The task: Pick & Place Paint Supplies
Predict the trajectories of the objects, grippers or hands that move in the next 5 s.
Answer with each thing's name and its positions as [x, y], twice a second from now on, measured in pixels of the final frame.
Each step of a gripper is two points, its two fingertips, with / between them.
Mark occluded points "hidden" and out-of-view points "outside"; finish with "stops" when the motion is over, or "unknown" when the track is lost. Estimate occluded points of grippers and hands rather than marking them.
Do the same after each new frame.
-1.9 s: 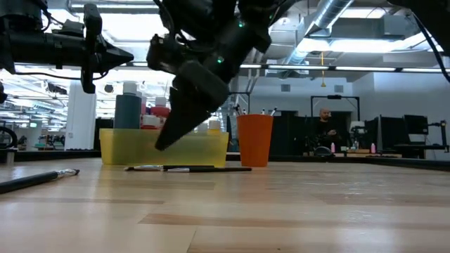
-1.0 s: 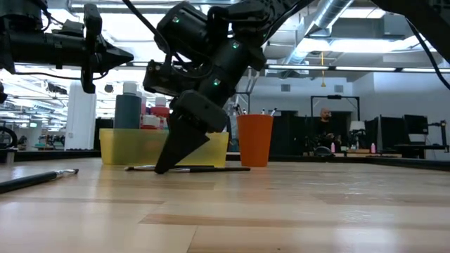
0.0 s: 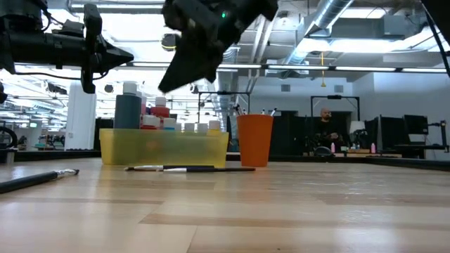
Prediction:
thin black paintbrush: [207, 170] [207, 170] [207, 170] [207, 170] [205, 167] [199, 161] [193, 154] [198, 85] [226, 52] [246, 88] [246, 100]
robot's right gripper: [160, 93]/[160, 93] [151, 111]/[153, 113] [149, 154]/[152, 154] [159, 170]/[162, 169] [159, 185]/[161, 184] [163, 188]/[163, 188] [139, 149]/[139, 149] [149, 79]/[149, 79] [197, 34]/[197, 34] [229, 59]/[229, 59] [229, 80]/[229, 80]

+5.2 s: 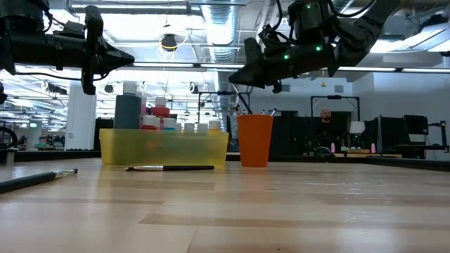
thin black paintbrush: [246, 105] [249, 132] stops
flat-tipped black paintbrush: [169, 168] [169, 168] [169, 168] [169, 168] [169, 168] [164, 167] [158, 151] [155, 142] hidden [248, 9] [261, 36]
robot's right gripper: [228, 80]/[228, 80] [225, 85]/[229, 88] [170, 46]/[175, 50] [112, 98]/[121, 101] [114, 150]/[122, 149] [120, 173]/[126, 170] [124, 173]/[124, 173] [108, 109]/[108, 109] [149, 8]/[149, 8] outside [240, 9]/[240, 9]

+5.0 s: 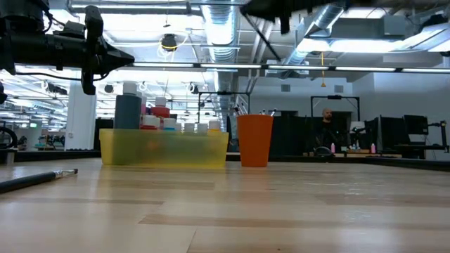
flat-tipped black paintbrush: [261, 36] [250, 73] [248, 90] [252, 129] [257, 134] stops
robot's right gripper: [240, 9]/[240, 9] [238, 43]/[238, 43] [230, 68]/[230, 68] [232, 75]/[233, 77] [210, 60]/[215, 66] [124, 24]/[137, 36] [59, 96]/[88, 111] [71, 126]/[105, 141] [69, 148]/[98, 159] [72, 143]/[98, 151] [68, 164]/[94, 171]

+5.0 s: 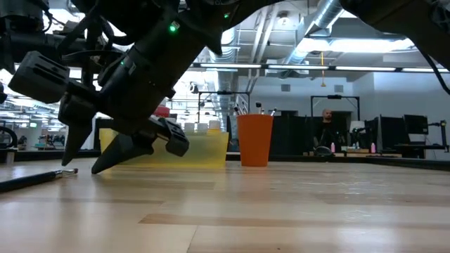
robot's left gripper: [134, 59]/[134, 59] [134, 59]/[134, 59] [134, 59]/[134, 59] [134, 59]/[134, 59] [134, 59]/[134, 59] [134, 58]/[134, 58] [133, 55]/[133, 54] [135, 25]/[135, 24] outside [122, 112]/[128, 108] [98, 127]/[112, 120]
robot's right gripper: [68, 164]/[94, 171] [74, 168]/[97, 174] [102, 171]/[102, 171] [109, 79]/[113, 82] outside outside outside outside outside outside outside

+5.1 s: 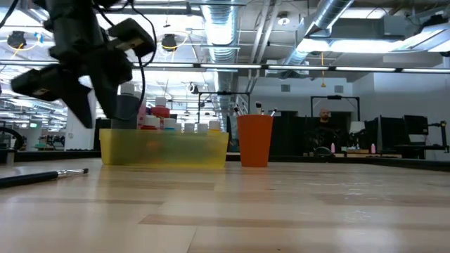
black paintbrush with silver ferrule: [39, 177] [39, 177] [39, 177] [93, 126] [151, 71] [201, 24] [211, 34] [246, 56] [251, 90] [257, 124] [259, 134]
robot's left gripper: [94, 126]/[110, 118] [70, 147]/[102, 137] [56, 177]/[90, 172] [73, 176]/[78, 175] [145, 105]/[145, 105] [188, 18]/[188, 18] [194, 11]/[194, 11] [242, 24]/[242, 24] [259, 64]/[259, 64] [261, 79]/[263, 79] [250, 42]/[261, 40]

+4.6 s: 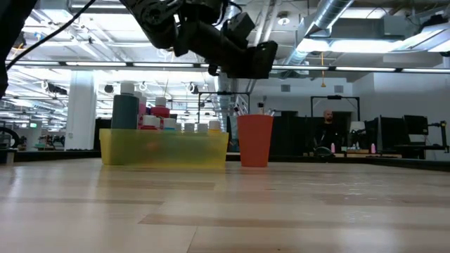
robot's left gripper: [260, 75]/[265, 75] [233, 16]/[242, 13] [154, 28]/[154, 28] [132, 68]/[132, 68] [130, 78]/[130, 78] stops
robot's right gripper: outside outside outside outside outside [378, 34]/[378, 34] [361, 52]/[361, 52] stops

